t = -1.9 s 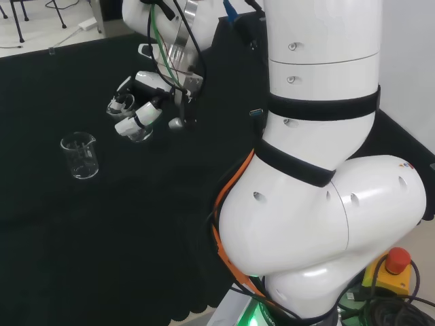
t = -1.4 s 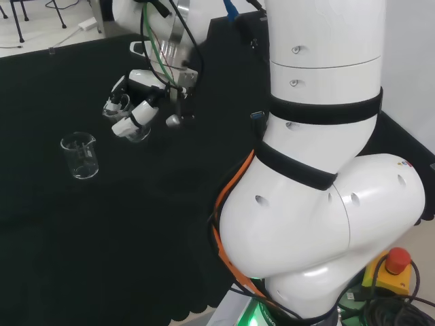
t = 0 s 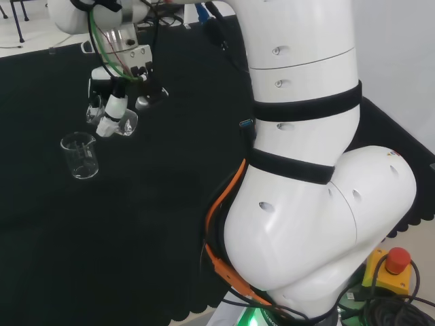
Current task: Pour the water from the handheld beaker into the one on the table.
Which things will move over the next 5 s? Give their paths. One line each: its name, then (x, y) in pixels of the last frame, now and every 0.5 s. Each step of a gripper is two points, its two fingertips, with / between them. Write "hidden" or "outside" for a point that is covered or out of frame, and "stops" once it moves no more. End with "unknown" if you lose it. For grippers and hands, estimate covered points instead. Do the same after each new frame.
clear glass beaker: (112, 119) (111, 120) (111, 121) (111, 121) (109, 121) (104, 120) (102, 119) stops
white two-finger gripper: (102, 134)/(93, 114) (103, 137)/(94, 117) (104, 139)/(95, 119) (104, 140)/(95, 120) (103, 140)/(94, 120) (97, 139)/(88, 119) (95, 139)/(86, 119) stops

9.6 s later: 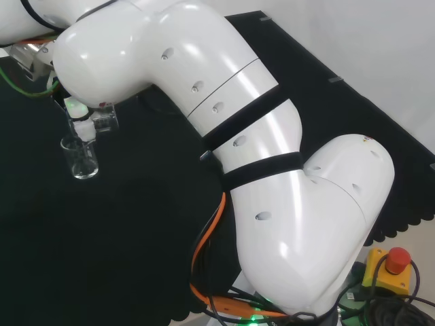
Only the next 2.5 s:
clear glass beaker: (94, 119) (95, 118) (95, 118) (96, 117) (98, 117) (106, 116)
white two-finger gripper: (88, 139)/(80, 120) (89, 139)/(81, 119) (89, 138)/(81, 119) (90, 138)/(82, 118) (92, 137)/(83, 117) (100, 134)/(90, 115)

